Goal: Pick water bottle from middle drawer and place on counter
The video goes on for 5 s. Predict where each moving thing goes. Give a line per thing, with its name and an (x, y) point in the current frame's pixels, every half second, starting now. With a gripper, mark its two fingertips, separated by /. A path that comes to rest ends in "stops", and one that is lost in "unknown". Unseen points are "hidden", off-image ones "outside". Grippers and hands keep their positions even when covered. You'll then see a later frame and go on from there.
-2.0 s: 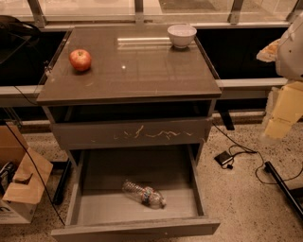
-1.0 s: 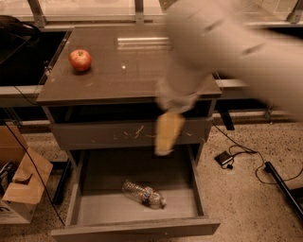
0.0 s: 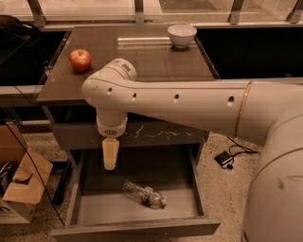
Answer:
robot gripper with yellow fingers: (109, 169)/(112, 156) (115, 173)/(118, 159) (120, 177)/(124, 163) (131, 186)/(135, 170) (142, 197)/(146, 180) (140, 197)/(145, 179) (139, 201)/(146, 181) (135, 208)/(146, 182) (132, 213)/(146, 182) (133, 209)/(145, 184) (134, 206)/(144, 186)

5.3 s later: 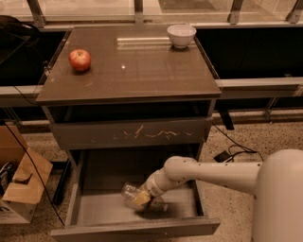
clear plastic water bottle: (144, 198) (153, 177) (160, 153) (163, 122) (163, 80) (158, 75) (160, 81) (158, 84) (158, 85) (156, 79) (153, 70)
robot gripper with yellow fingers: (134, 204)/(144, 187) (142, 183)/(152, 165) (147, 159)/(156, 139) (150, 130)/(156, 107) (149, 89)/(154, 64) (144, 85)/(149, 59) (146, 90)/(151, 67) (145, 93)/(151, 71) (145, 94)/(151, 72) (144, 89)/(148, 66) (143, 80)/(146, 56)

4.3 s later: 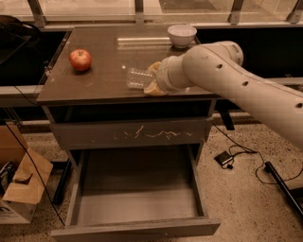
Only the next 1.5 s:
clear plastic water bottle: (157, 82) (154, 73) (153, 71) (151, 68)
robot gripper with yellow fingers: (144, 92)/(149, 69) (144, 83)/(147, 60) (143, 82)/(147, 57) (138, 90)/(148, 42)

